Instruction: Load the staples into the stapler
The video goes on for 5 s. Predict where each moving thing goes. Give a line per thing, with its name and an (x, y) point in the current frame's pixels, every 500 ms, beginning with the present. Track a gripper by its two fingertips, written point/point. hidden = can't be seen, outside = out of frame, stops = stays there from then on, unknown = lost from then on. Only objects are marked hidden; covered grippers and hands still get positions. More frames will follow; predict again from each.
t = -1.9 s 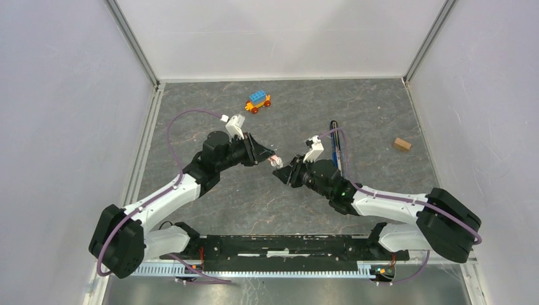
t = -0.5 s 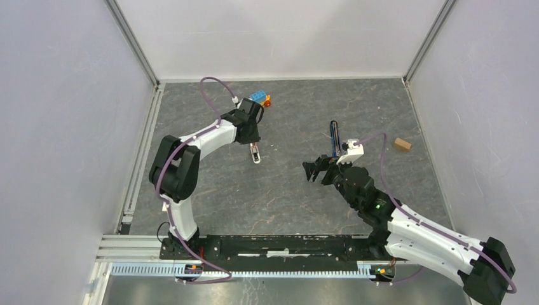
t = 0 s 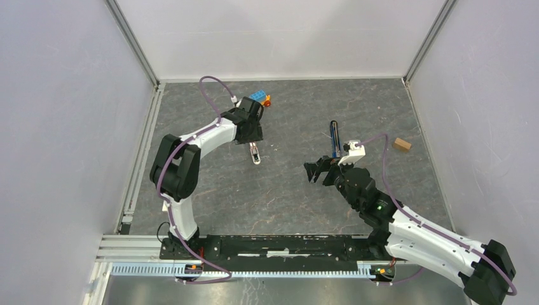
white staple box: (168, 204) (168, 204) (168, 204) (168, 204) (168, 204) (168, 204) (168, 204) (168, 203) (168, 203) (172, 200) (191, 192)
robot's left gripper: (245, 142)/(258, 139) (222, 129)/(245, 123) (172, 163)/(191, 149) (148, 197)/(159, 177) (155, 203)/(166, 183) (158, 209)/(166, 189) (163, 214)/(168, 193) (166, 213)/(170, 193) (166, 211)/(169, 195) (169, 208)/(173, 193) (186, 197)/(193, 185)

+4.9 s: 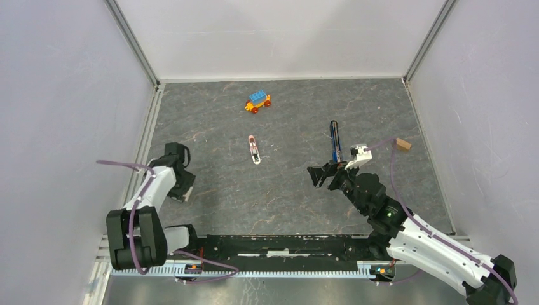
white staple box: (185, 193) (230, 185) (252, 191) (267, 195) (267, 195) (267, 195) (267, 195) (267, 195) (267, 195) hidden (272, 191)
robot's left gripper: (182, 199)/(189, 187) (224, 189)/(236, 181) (259, 192)/(274, 187) (259, 185)/(280, 182) (255, 179)/(272, 185) (259, 186)/(274, 193) (259, 191)/(271, 197) (261, 193)/(272, 199) (262, 193)/(270, 199) (263, 193)/(269, 198) (266, 188)/(272, 192)
robot's right gripper: (308, 167)/(328, 164) (313, 166)/(334, 165) (325, 165)/(346, 165) (323, 168)/(345, 167) (312, 173)/(332, 170) (310, 170)/(323, 167) (308, 170)/(320, 167) (308, 169)/(320, 166) (309, 170)/(320, 167) (308, 172)/(319, 169) (304, 176)/(315, 174)

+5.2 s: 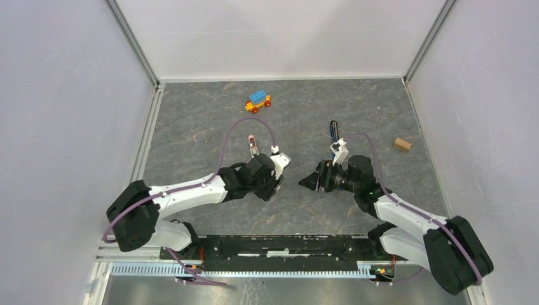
robot's right gripper: (299, 182)/(309, 181) (294, 184)/(302, 183) (297, 179)/(307, 178) (298, 178)/(309, 177) (298, 178)/(309, 176) (296, 180)/(306, 179) (290, 184)/(298, 184) (286, 183)/(294, 183) (284, 184)/(293, 185) (282, 187)/(290, 187) (281, 189)/(287, 189)

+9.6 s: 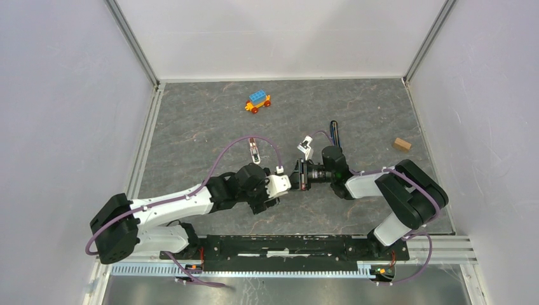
white staple box: (280, 193) (280, 193) (280, 193) (280, 193) (280, 193) (284, 192) (292, 192) (295, 188) stops
robot's left gripper: (264, 186)/(270, 204) (266, 186)/(271, 201) (267, 187)/(271, 199) (267, 189)/(270, 197) (267, 190)/(270, 196) (263, 191)/(266, 197) (258, 195)/(260, 202) (261, 191)/(266, 203) (245, 163)/(258, 173) (216, 148)/(239, 152) (209, 164)/(231, 163)
robot's right gripper: (279, 189)/(280, 189) (279, 189)/(280, 189) (279, 189)/(280, 190) (279, 189)/(280, 189) (279, 188)/(280, 189) (284, 187)/(285, 188) (291, 188)/(293, 188) (293, 182)/(299, 182) (300, 174)/(308, 173) (287, 182)/(295, 178) (269, 186)/(277, 181)

